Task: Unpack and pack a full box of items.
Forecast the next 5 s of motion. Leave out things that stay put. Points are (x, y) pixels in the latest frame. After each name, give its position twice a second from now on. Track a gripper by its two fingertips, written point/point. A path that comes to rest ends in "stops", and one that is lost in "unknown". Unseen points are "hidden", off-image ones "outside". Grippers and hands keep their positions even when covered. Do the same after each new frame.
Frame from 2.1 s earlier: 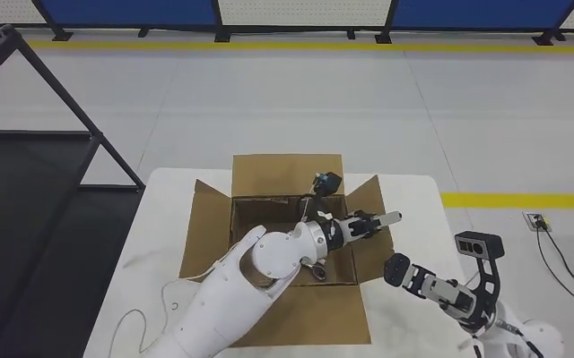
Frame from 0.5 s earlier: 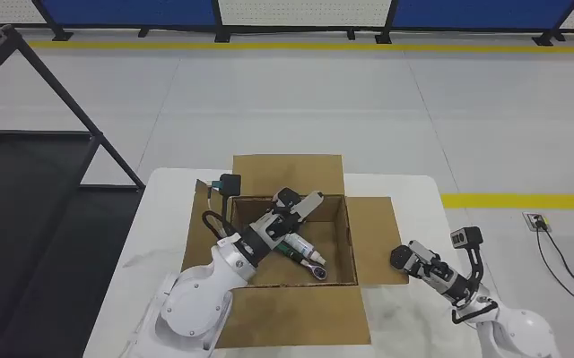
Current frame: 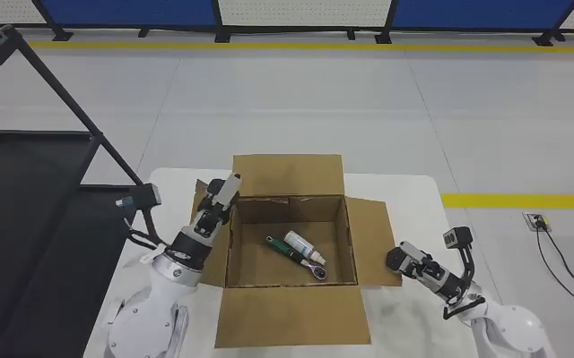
small white bottle: (304, 247) (304, 247) (304, 247) (304, 247) (304, 247) (304, 247) (304, 247) (304, 248) (304, 250) (296, 245) (288, 239)
robot's left gripper: (226, 184)/(236, 177) (179, 190)/(174, 182) (160, 185)/(143, 170) (94, 210)/(44, 194) (95, 217)/(42, 201) (81, 224)/(23, 210) (61, 233)/outside (58, 236)/outside (58, 239)/outside (58, 239)/outside (67, 236)/(0, 232)
robot's right gripper: (403, 243)/(389, 255) (396, 243)/(384, 253) (390, 239)/(378, 247) (308, 247)/(334, 228) (298, 245)/(328, 225) (259, 251)/(300, 218) (282, 245)/(308, 227) (291, 247)/(309, 234) (293, 254)/(309, 241) (293, 253)/(303, 245) (273, 239)/(283, 229)

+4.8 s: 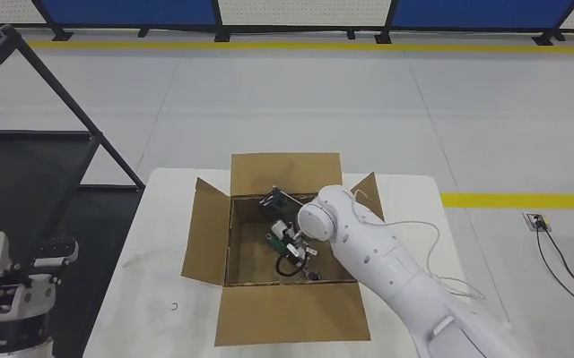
small white bottle: (290, 238) (302, 234) (376, 213) (423, 234) (418, 244) (417, 255) (416, 258) (411, 258) (406, 258) (401, 258) (397, 258)
robot's left gripper: (61, 238)/outside (85, 227)/(27, 218) (106, 215)/(57, 201) (115, 212)/(73, 197) (120, 213)/(83, 197) (120, 214)/(82, 199) (120, 215)/(82, 200) (118, 215)/(78, 201) (112, 213)/(69, 200) (93, 214)/(39, 201) (89, 219)/(31, 205)
robot's right gripper: (282, 242)/(291, 233) (286, 242)/(297, 229) (379, 206)/(396, 202) (410, 234)/(423, 237) (412, 240)/(423, 246) (411, 251)/(424, 256) (406, 253)/(428, 262) (403, 244)/(439, 259) (405, 223)/(445, 240) (370, 203)/(417, 198) (318, 224)/(369, 197)

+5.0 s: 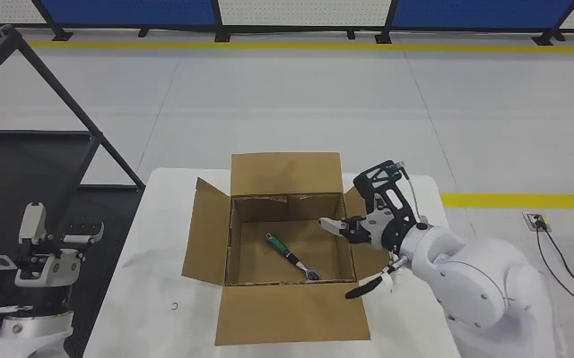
green-handled ratchet wrench: (292, 257) (292, 257) (292, 257) (292, 257) (292, 257) (293, 257) (293, 257) (293, 255) (286, 238) (280, 224) (317, 215)
robot's left gripper: (89, 219)/(31, 205) (74, 217)/(12, 202) (42, 237)/outside (40, 239)/outside (72, 244)/(22, 232) (74, 244)/(25, 233) (71, 242)/(20, 231) (65, 242)/(10, 231) (67, 240)/(12, 230) (88, 233)/(43, 222) (101, 233)/(64, 220)
robot's right gripper: (318, 224)/(369, 197) (299, 224)/(349, 190) (260, 238)/(297, 200) (272, 250)/(307, 216) (282, 269)/(310, 231) (287, 262)/(300, 245) (291, 263)/(299, 251) (294, 262)/(297, 258) (285, 239)/(286, 237) (280, 229)/(282, 227) (309, 216)/(312, 213)

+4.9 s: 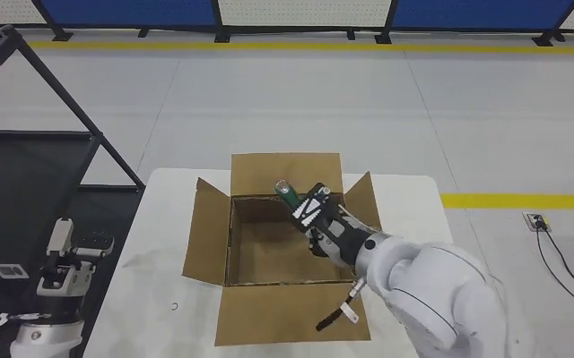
green-handled ratchet wrench: (302, 217) (411, 207) (442, 260) (431, 268) (424, 274) stops
robot's left gripper: (100, 233)/(62, 220) (113, 231)/(82, 217) (123, 228)/(96, 214) (120, 233)/(94, 219) (121, 235)/(97, 223) (122, 234)/(98, 222) (120, 233)/(95, 221) (112, 236)/(82, 223) (108, 239)/(80, 226) (106, 240)/(77, 227) (104, 238)/(74, 226)
robot's right gripper: (303, 221)/(305, 218) (395, 201)/(399, 200) (435, 260)/(439, 260) (415, 271)/(418, 271) (421, 275)/(424, 276) (415, 268)/(433, 275) (408, 248)/(451, 254) (404, 252)/(448, 254) (397, 246)/(411, 252) (364, 249)/(364, 249) (352, 252)/(352, 252)

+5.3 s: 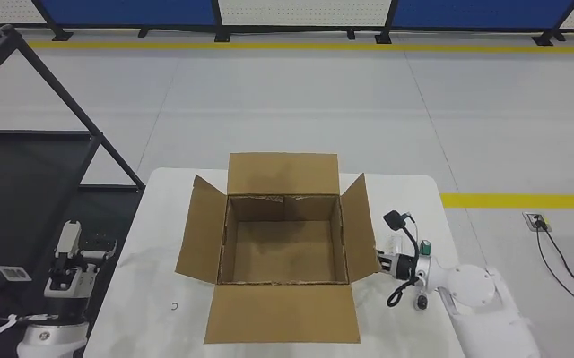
green-handled ratchet wrench: (423, 275) (423, 275) (423, 275) (423, 275) (423, 275) (423, 275) (423, 275) (425, 270) (432, 245) (429, 220) (417, 220)
robot's left gripper: (101, 236)/(70, 223) (100, 235)/(69, 221) (109, 233)/(77, 219) (103, 237)/(72, 224) (100, 240)/(66, 227) (97, 242)/(61, 230) (92, 244)/(55, 233) (85, 245)/(44, 236) (82, 246)/(39, 237) (76, 251)/(27, 241) (81, 249)/(39, 238)
robot's right gripper: (345, 253)/(345, 253) (382, 251)/(382, 251) (408, 257)/(444, 269) (409, 258)/(449, 272) (409, 271)/(449, 280) (413, 276)/(438, 282) (412, 277)/(432, 281) (415, 278)/(428, 281) (433, 245)/(434, 245) (413, 228)/(414, 228) (413, 228)/(414, 227)

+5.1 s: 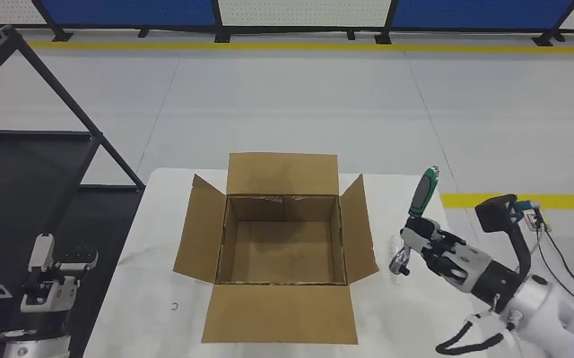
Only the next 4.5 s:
green-handled ratchet wrench: (414, 220) (385, 228) (356, 236) (327, 244) (297, 253) (292, 256) stops
robot's right gripper: (401, 229)/(402, 228) (302, 199)/(304, 197) (281, 210)/(283, 208) (293, 238)/(294, 237) (296, 251)/(296, 249) (293, 264)/(303, 246) (279, 243)/(292, 223) (255, 230)/(270, 208) (282, 235)/(335, 197) (378, 228)/(447, 236)

